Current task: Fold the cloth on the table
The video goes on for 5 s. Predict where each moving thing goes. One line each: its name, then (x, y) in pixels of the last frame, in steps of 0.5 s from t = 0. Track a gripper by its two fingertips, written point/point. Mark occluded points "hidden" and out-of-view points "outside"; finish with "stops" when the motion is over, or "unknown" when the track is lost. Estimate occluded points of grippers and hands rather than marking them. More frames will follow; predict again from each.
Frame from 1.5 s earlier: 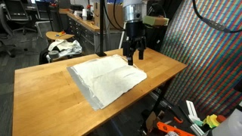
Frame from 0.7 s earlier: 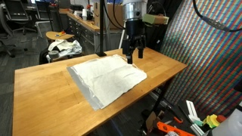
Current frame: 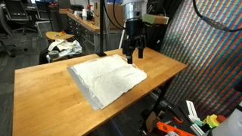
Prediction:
gripper: (140, 58)/(131, 63) (140, 58)/(131, 63) (142, 59)/(133, 64) (145, 61)/(136, 64) (143, 65)/(135, 68) (145, 67)/(137, 70) (145, 69)/(137, 71) (143, 72)/(137, 73) (140, 74)/(139, 74) (136, 74)/(136, 74) (127, 71)/(127, 71)

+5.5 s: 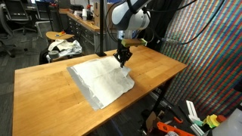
white cloth: (104, 79) (103, 80) (102, 81) (101, 81) stops
gripper: (123, 67)/(122, 67) (117, 72)/(117, 72) (111, 77)/(110, 77) (106, 80)/(106, 80) (105, 81)/(105, 82) (105, 84)/(104, 85) (102, 86)/(101, 87) (101, 80)/(92, 86) (113, 61)/(101, 65) (119, 60)/(108, 62) (123, 64)/(113, 64)

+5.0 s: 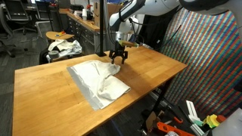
gripper: (123, 64)/(113, 64) (123, 66)/(114, 66) (119, 67)/(111, 66) (116, 69)/(113, 69) (114, 68)/(113, 68) (111, 64)/(110, 64) (106, 64)/(104, 64) (98, 65)/(97, 65) (92, 64)/(90, 63) (86, 64)/(84, 63) (81, 63)/(80, 62)

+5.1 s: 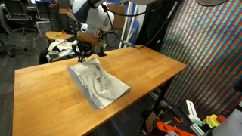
gripper: (81, 62)/(79, 62) (78, 61)/(76, 60) (74, 60)/(73, 60) (71, 60)/(69, 59) (71, 59)/(69, 58) (75, 64)/(66, 62) (86, 59)/(71, 60) (94, 62)/(82, 66) (101, 64)/(89, 66) (103, 71)/(92, 72) (99, 81)/(88, 85)

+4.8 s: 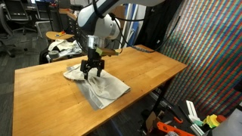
gripper: (98, 77)/(87, 80) (101, 84)/(90, 89) (103, 81)/(92, 86) (104, 80)/(94, 84) (104, 78)/(93, 82) (108, 77)/(98, 82) (107, 72)/(97, 77) (99, 63)/(86, 67) (83, 64)/(67, 69) (77, 69)/(61, 75) (75, 72)/(60, 79)

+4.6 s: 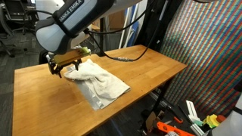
gripper: (76, 70)/(61, 77) (75, 72)/(61, 79) (77, 73)/(66, 78) (73, 73)/(70, 75) (72, 67)/(70, 67) (73, 61)/(71, 61) (77, 62)/(72, 62) (88, 59)/(77, 59) (95, 60)/(84, 61) (97, 62)/(86, 63) (100, 62)/(89, 62)

